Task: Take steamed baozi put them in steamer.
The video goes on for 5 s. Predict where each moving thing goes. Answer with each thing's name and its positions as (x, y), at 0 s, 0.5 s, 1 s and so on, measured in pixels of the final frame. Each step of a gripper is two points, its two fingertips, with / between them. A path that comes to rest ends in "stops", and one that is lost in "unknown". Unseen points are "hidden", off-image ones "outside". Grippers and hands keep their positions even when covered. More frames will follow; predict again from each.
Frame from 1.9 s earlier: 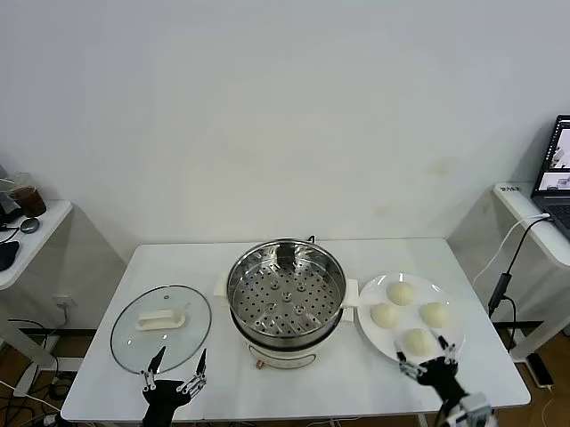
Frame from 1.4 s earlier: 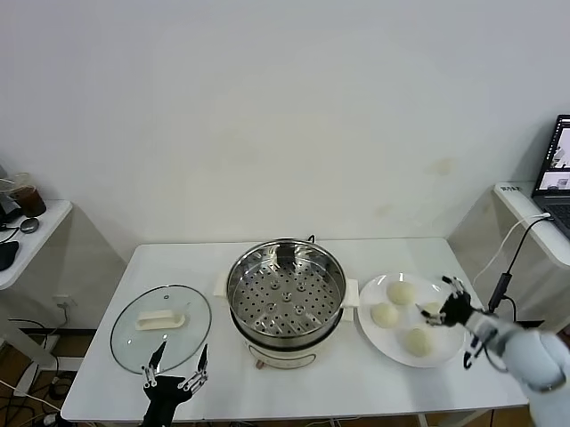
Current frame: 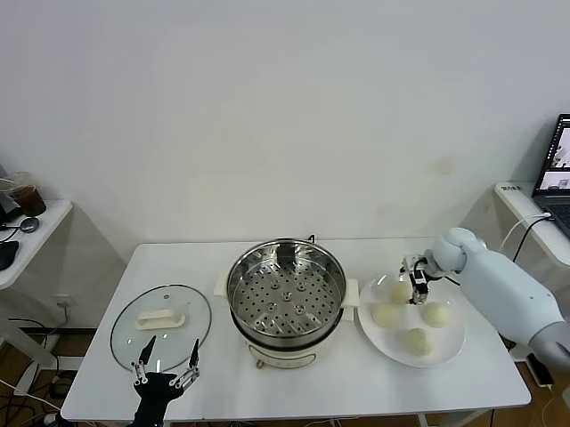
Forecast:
white baozi: (402, 293) (401, 293) (398, 277) (372, 240) (308, 253) (286, 269) stops
robot's left gripper: (152, 337)/(194, 340) (152, 336)/(194, 340) (155, 333)/(196, 337) (153, 328)/(195, 332) (137, 331)/(180, 334) (125, 329)/(169, 330) (120, 326)/(165, 328) (119, 319)/(163, 321) (121, 313)/(166, 316) (119, 316)/(164, 318) (110, 318)/(156, 320)
robot's right gripper: (399, 278)/(405, 304) (399, 286)/(403, 302) (400, 270)/(404, 283) (358, 222)/(365, 237) (294, 252)/(308, 264) (277, 266)/(293, 273) (271, 263)/(297, 270) (286, 235)/(315, 255) (378, 244)/(396, 275) (402, 278)/(413, 309) (389, 296)/(398, 326)

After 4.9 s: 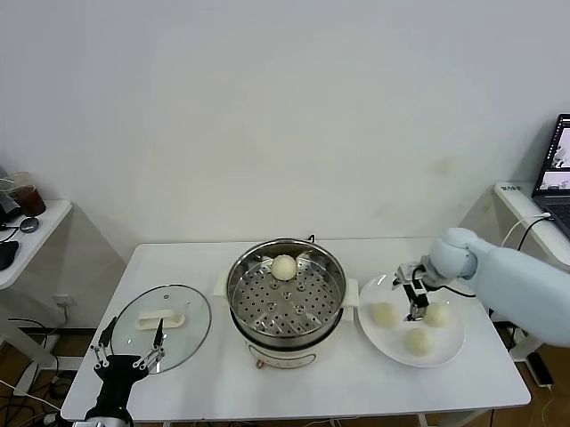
white baozi: (385, 315) (385, 315) (388, 307) (374, 266) (317, 253) (267, 273) (255, 285) stops
robot's left gripper: (112, 317)/(157, 319) (110, 318)/(155, 320) (109, 318)/(154, 319) (115, 312)/(160, 314) (112, 305)/(157, 308) (102, 305)/(148, 306) (97, 306)/(144, 307) (102, 301)/(148, 303) (109, 304)/(154, 306) (102, 306)/(148, 309) (95, 309)/(142, 311)
robot's right gripper: (392, 293)/(401, 324) (381, 301)/(390, 330) (383, 305)/(389, 323) (380, 249)/(386, 269) (309, 243)/(313, 266) (264, 267)/(266, 289) (254, 276)/(257, 303) (297, 256)/(307, 290) (394, 276)/(410, 310) (417, 308)/(431, 342) (419, 321)/(430, 354)

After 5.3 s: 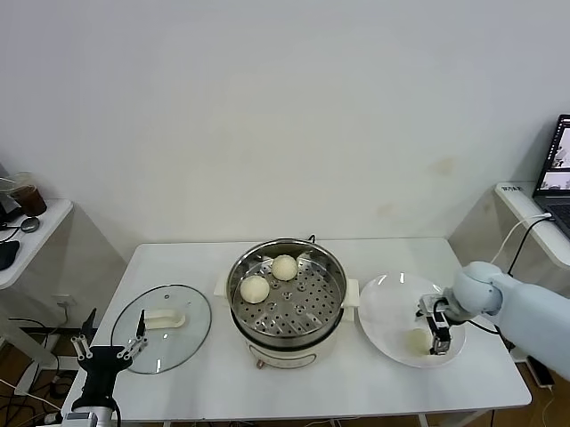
white baozi: (418, 342) (418, 342) (375, 324) (332, 307) (289, 289) (285, 308) stops
robot's right gripper: (416, 324)/(425, 356) (416, 335)/(422, 353) (415, 298)/(421, 316) (342, 246)/(352, 265) (281, 284)/(300, 297) (276, 306)/(298, 313) (271, 294)/(306, 305) (350, 250)/(374, 279) (424, 274)/(438, 305) (440, 296)/(451, 327) (434, 303)/(442, 331)

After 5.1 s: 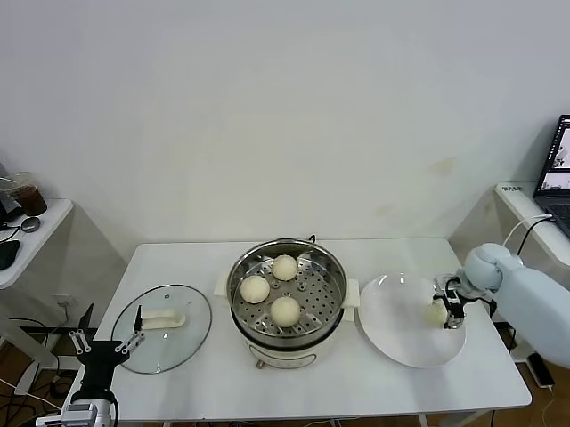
white baozi: (436, 314) (430, 293) (375, 256) (323, 267) (311, 282) stops
robot's left gripper: (89, 304)/(136, 306) (88, 301)/(135, 303) (96, 298)/(142, 300) (92, 297)/(139, 298) (88, 297)/(135, 298) (88, 297)/(136, 298) (92, 297)/(139, 298) (103, 296)/(149, 298) (101, 299)/(141, 311) (133, 313)/(145, 334) (150, 301)/(155, 321)
robot's right gripper: (433, 305)/(440, 331) (434, 300)/(438, 318) (377, 243)/(382, 265) (322, 260)/(325, 281) (313, 278)/(316, 298) (311, 265)/(315, 297) (320, 233)/(313, 269) (340, 201)/(312, 230) (465, 299)/(426, 306) (490, 334)/(449, 335) (490, 346)/(450, 345)

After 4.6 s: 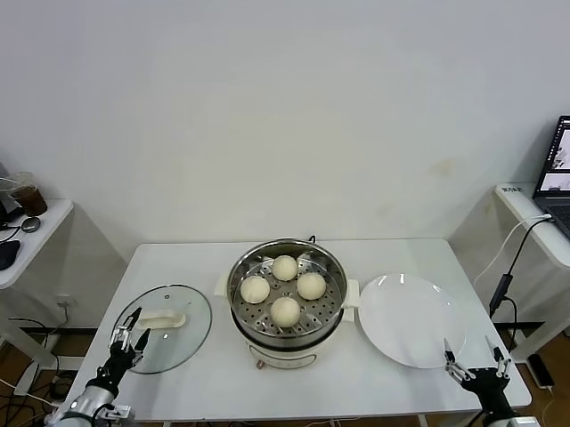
glass lid with cream handle: (161, 329) (161, 329) (161, 329) (151, 325) (137, 313) (165, 291) (227, 279) (269, 283) (285, 286) stops
robot's left gripper: (137, 311)/(147, 332) (152, 298)/(156, 319) (157, 296)/(159, 310) (153, 300)/(154, 303) (129, 288)/(130, 291) (133, 250)/(135, 253) (209, 239)/(211, 243) (267, 243)/(268, 246) (282, 250)/(282, 253) stops
robot's right gripper: (491, 338)/(450, 338) (490, 347)/(450, 346) (486, 350)/(446, 349) (478, 349)/(439, 349) (472, 348)/(434, 350) (457, 346)/(419, 351) (441, 345)/(404, 351) (434, 347)/(398, 354) (431, 348)/(395, 355) stops

